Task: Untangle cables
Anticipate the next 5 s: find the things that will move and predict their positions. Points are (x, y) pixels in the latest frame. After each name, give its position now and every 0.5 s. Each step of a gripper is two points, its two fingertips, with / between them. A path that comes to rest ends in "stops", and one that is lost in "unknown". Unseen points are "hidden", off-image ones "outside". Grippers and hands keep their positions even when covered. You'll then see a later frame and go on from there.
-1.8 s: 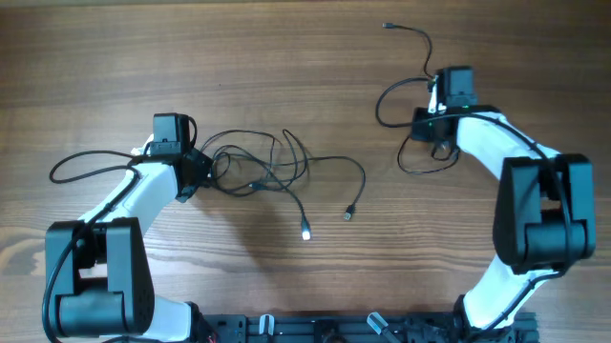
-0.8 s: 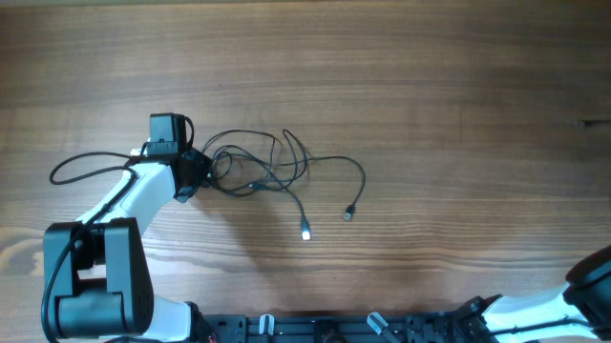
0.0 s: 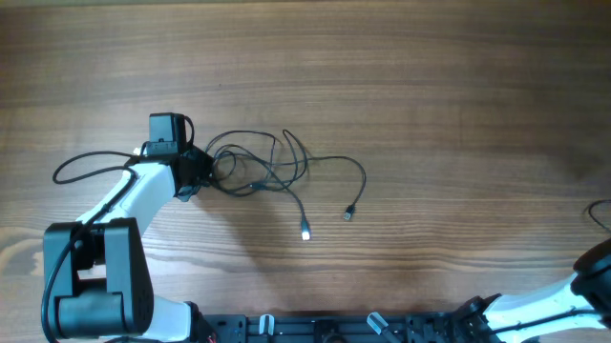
black cable with dark plugs: (279, 171) (282, 171) (282, 171) (284, 170) (284, 170) (288, 147) (366, 156) (384, 160) (382, 160) stops
black cable with silver USB plug: (262, 171) (264, 171) (264, 171) (267, 169) (267, 169) (265, 144) (329, 157) (346, 162) (346, 162) (346, 162) (333, 156)
robot's left gripper: (200, 177)/(205, 169) (203, 180)/(220, 156) (202, 181)/(223, 151) (216, 163)/(235, 156) (220, 168)/(221, 168) (182, 116)/(182, 116) (170, 127)/(170, 127) (214, 140)/(238, 120) (267, 144)/(302, 139) (311, 150)/(338, 151) (319, 142)/(319, 142)
robot's right gripper: outside (383, 109)/(412, 121) (282, 162)/(287, 159) (283, 155)/(284, 155) (284, 157)/(284, 157) (329, 147)/(330, 147) (476, 112)/(476, 112) (464, 111)/(464, 111) (439, 112)/(439, 112) stops

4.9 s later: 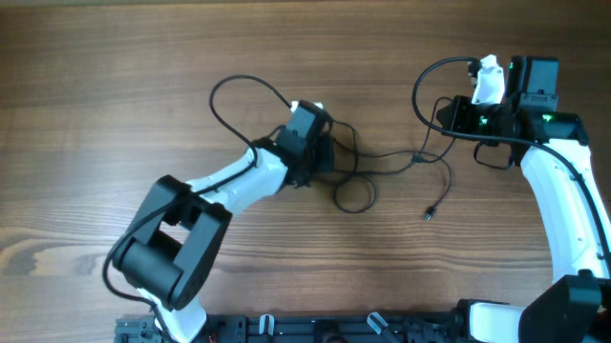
black cable with dark plugs: (382, 160) (363, 134) (399, 152) (376, 163) (356, 160) (359, 158) (363, 157) (366, 156) (364, 158) (358, 163) (360, 155)
black cable with silver USB plug: (346, 162) (252, 119) (194, 132) (182, 140) (185, 145) (185, 150) (185, 153) (185, 156) (184, 156) (182, 155) (221, 127)
robot's left gripper: (324, 150)/(324, 150) (187, 81)/(187, 81) (102, 122)/(102, 122) (178, 101)/(178, 101) (209, 106)/(210, 105) (208, 105)/(208, 104) (200, 138)/(211, 127) (209, 195)/(220, 181) (219, 182)/(219, 182) (211, 155)/(211, 155) (241, 103)/(241, 103)
robot's right gripper: (438, 115)/(438, 115) (443, 118)/(443, 119) (575, 149)/(575, 150) (510, 117)/(515, 122) (354, 145)/(387, 138) (267, 187)/(282, 163) (259, 183)/(268, 172) (262, 179)/(268, 174) (265, 176)/(265, 176) (249, 195)/(250, 195) (255, 193)/(256, 192)

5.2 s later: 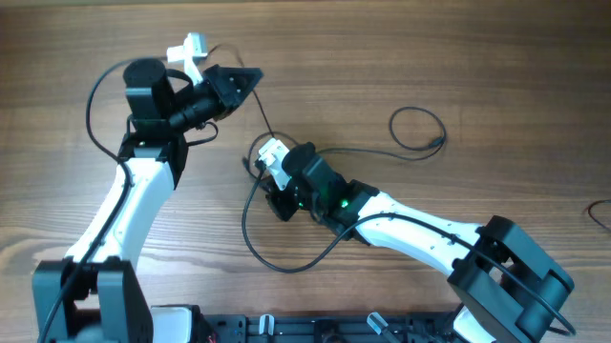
black cable with dark plugs: (363, 147) (367, 138) (363, 135) (363, 135) (362, 135) (361, 134) (382, 127) (421, 119) (424, 135) (409, 158) (393, 174)
black cable with silver USB plug: (250, 107) (268, 106) (245, 111) (246, 117) (244, 118) (243, 118) (242, 121) (240, 131) (243, 150) (243, 157) (243, 157)
robot's left gripper: (263, 74)/(263, 74) (267, 88)/(267, 88) (218, 107)/(218, 107) (216, 139)/(216, 139) (213, 146)/(213, 146) (211, 151)/(212, 150) (209, 152)/(211, 150) (163, 184)/(163, 184) (159, 179)/(159, 179) (167, 174)/(167, 173) (166, 174)/(167, 173)
robot's right gripper: (262, 183)/(262, 183) (263, 154)/(301, 133) (263, 158)/(300, 139) (359, 145)/(381, 183) (413, 128)/(419, 169) (417, 131)/(427, 141) (434, 138)/(434, 138) (609, 46)/(609, 47) (502, 62)/(503, 62) (398, 171)/(399, 171) (400, 167)/(416, 185)

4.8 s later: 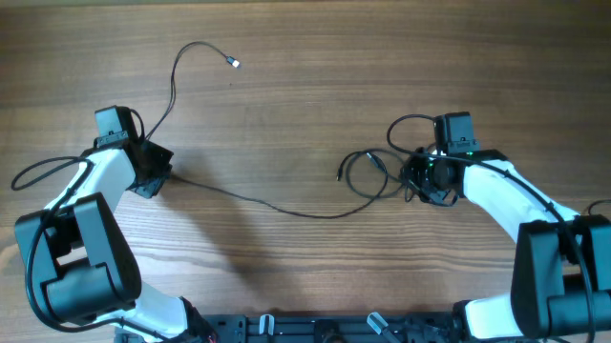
black cable with dark plugs: (393, 174) (393, 174) (393, 174) (396, 172) (411, 164) (425, 157) (467, 120) (540, 64) (572, 56) (569, 62) (568, 63)
black cable with silver USB plug: (243, 157) (243, 157) (243, 157) (243, 157) (243, 158) (243, 158) (243, 158) (243, 158) (247, 158) (256, 157) (315, 147)
robot's left gripper: (166, 174)/(167, 173) (167, 174)/(168, 172) (166, 174)/(168, 171) (166, 174)/(168, 171) (166, 174)/(168, 170) (166, 174)/(169, 169) (166, 174)/(169, 169) (167, 173)/(169, 170) (170, 171)/(171, 170) (188, 167)/(190, 164) (299, 139)/(299, 138)
robot's right gripper: (402, 177)/(410, 184) (399, 150)/(430, 178) (401, 164)/(443, 176) (396, 183)/(436, 197) (402, 167)/(439, 190) (423, 180)/(424, 181) (472, 67)/(474, 68) (573, 26)/(575, 27) (601, 44)/(603, 46) (589, 41)/outside (449, 55)/(484, 80)

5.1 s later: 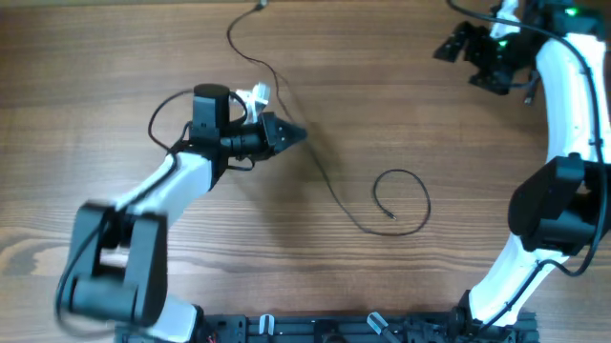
black cable with silver USB plug: (329, 145) (341, 179) (332, 182) (325, 183) (319, 182) (315, 182) (291, 168) (284, 168) (281, 172) (279, 174) (317, 155)
robot's left gripper: (308, 130)/(308, 130) (302, 120)/(302, 120) (291, 124)/(293, 123) (242, 129)/(275, 105) (215, 161)/(247, 131) (211, 162)/(244, 131) (173, 171)/(199, 133) (171, 173)/(196, 135) (151, 176)/(168, 134) (152, 176)/(169, 135) (153, 183)/(171, 141)
robot's right gripper: (432, 56)/(467, 79) (425, 58)/(461, 78) (391, 95)/(418, 104) (380, 122)/(426, 134) (336, 219)/(369, 223) (345, 211)/(346, 211) (311, 156)/(314, 153) (293, 193)/(313, 156) (286, 221)/(301, 182) (283, 230)/(299, 193) (282, 208)/(291, 191)

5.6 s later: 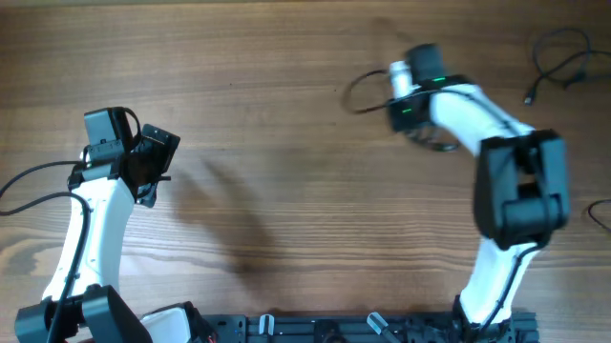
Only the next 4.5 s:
black cable with silver USB plug: (415, 103) (468, 82) (489, 73) stops
robot's right gripper: (400, 119)/(400, 119) (474, 89)/(474, 89) (484, 26)/(538, 23) (516, 127)/(589, 135) (494, 231)/(549, 257) (489, 224)/(545, 242) (470, 171)/(525, 171) (448, 171)/(498, 165) (440, 174)/(488, 168) (434, 179)/(485, 172)

